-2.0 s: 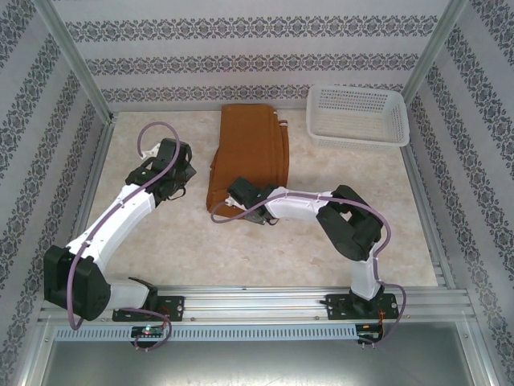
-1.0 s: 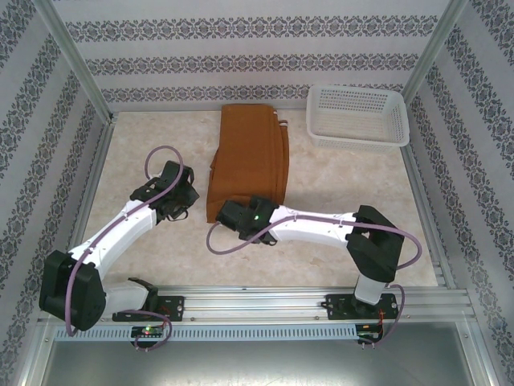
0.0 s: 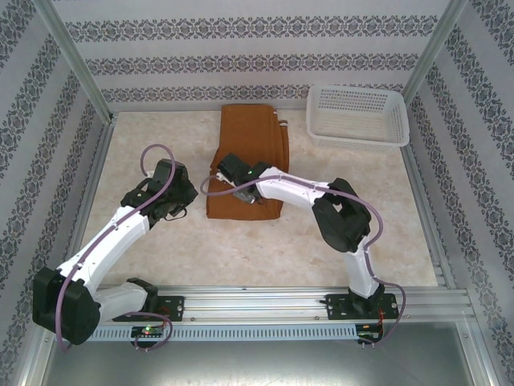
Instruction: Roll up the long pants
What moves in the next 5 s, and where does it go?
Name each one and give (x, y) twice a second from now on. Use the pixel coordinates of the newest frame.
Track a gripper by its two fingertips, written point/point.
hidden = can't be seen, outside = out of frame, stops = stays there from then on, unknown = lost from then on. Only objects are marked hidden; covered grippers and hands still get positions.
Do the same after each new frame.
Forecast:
robot's left gripper: (191, 193)/(191, 193) (232, 199)/(232, 199) (233, 195)/(233, 195) (225, 199)/(225, 199) (227, 198)/(228, 198) (227, 198)/(228, 198) (227, 196)/(227, 196) (209, 186)/(209, 186) (210, 186)/(210, 186) (210, 187)/(210, 186) (200, 181)/(200, 181)
robot's right gripper: (252, 185)/(252, 185) (261, 189)/(262, 188) (263, 191)/(271, 183) (271, 176)/(282, 168) (258, 202)/(268, 189) (258, 207)/(275, 190) (260, 205)/(278, 190) (289, 221)/(302, 203) (259, 229)/(266, 208) (252, 214)/(256, 196) (259, 197)/(259, 196)

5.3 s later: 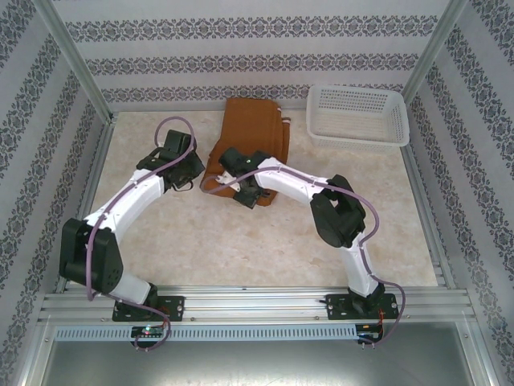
brown long pants: (250, 153) (249, 156) (249, 160) (248, 161) (243, 159) (241, 158) (240, 157) (238, 155) (235, 159) (235, 171) (236, 170)
robot's left gripper: (195, 169)/(195, 169) (190, 180)/(190, 180) (204, 181)/(204, 181) (232, 170)/(232, 170) (221, 173)/(221, 173) (218, 173)/(218, 173) (218, 173)/(218, 173) (215, 170)/(215, 170) (186, 153)/(193, 148) (194, 173)/(194, 173) (216, 169)/(216, 169)
robot's right gripper: (250, 198)/(251, 197) (244, 206)/(244, 206) (249, 195)/(250, 195) (249, 198)/(249, 198) (254, 192)/(267, 191) (239, 221)/(252, 201) (244, 205)/(250, 183) (249, 191)/(250, 191) (250, 194)/(252, 191) (241, 202)/(243, 201) (246, 202)/(249, 203)

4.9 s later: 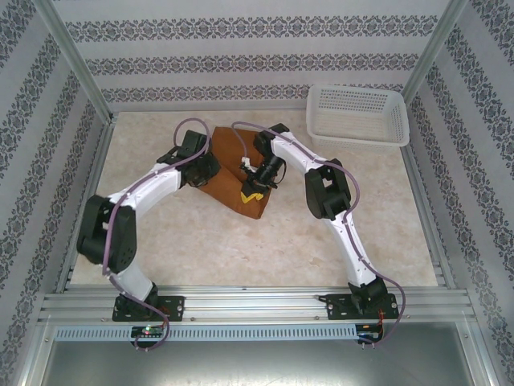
brown long pants: (236, 170) (235, 170) (237, 168) (238, 168) (235, 173) (233, 178) (231, 182) (232, 182) (232, 182) (233, 180) (235, 174)
robot's left gripper: (214, 170)/(214, 170) (222, 171)/(222, 171) (223, 172)/(223, 172) (222, 171)/(222, 171) (207, 165)/(212, 162) (188, 154)/(188, 154) (191, 164)/(191, 164) (218, 157)/(218, 157) (223, 164)/(223, 164) stops
robot's right gripper: (247, 202)/(249, 203) (246, 205)/(259, 206) (240, 209)/(256, 190) (242, 205)/(249, 184) (237, 196)/(239, 192) (238, 197)/(241, 194) (240, 200)/(243, 201) (240, 206)/(243, 207) (245, 208)/(263, 202) (227, 216)/(243, 192) (234, 208)/(241, 185)

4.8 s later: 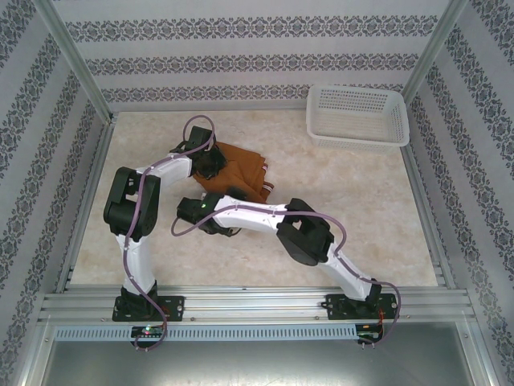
brown long pants: (233, 179) (238, 166) (234, 173) (233, 179) (272, 133) (311, 88) (338, 70) (346, 93) (353, 116) (361, 110) (363, 115)
white plastic basket: (357, 117) (357, 117) (357, 117) (357, 117) (357, 117) (357, 117) (357, 117) (357, 117) (357, 117) (368, 114) (368, 114)
robot's left gripper: (224, 165)/(224, 165) (221, 165)/(221, 165) (210, 142)/(210, 142) (197, 150)/(197, 150) (182, 143)/(182, 143) (181, 134)/(182, 134) (183, 136)/(183, 136) (183, 138)/(183, 137) (185, 136)/(185, 136) (188, 134)/(188, 134) (191, 137)/(191, 137)
robot's right gripper: (233, 219)/(243, 195) (248, 190)/(249, 185) (246, 187)/(248, 184) (232, 195)/(235, 194) (235, 152)/(237, 154) (283, 88)/(284, 91) (334, 70)/(335, 74) (341, 98)/(342, 102) (348, 105)/(348, 108) (356, 100)/(356, 104) (361, 104)/(365, 126)

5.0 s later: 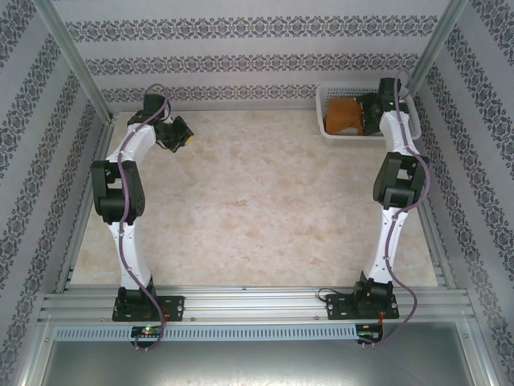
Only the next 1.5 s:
robot's left gripper: (191, 138)/(191, 137) (186, 139)/(190, 135) (148, 169)/(176, 165) (147, 186)/(174, 184)
robot's right gripper: (361, 104)/(365, 126) (370, 91)/(380, 116) (326, 175)/(355, 177) (335, 175)/(363, 176)

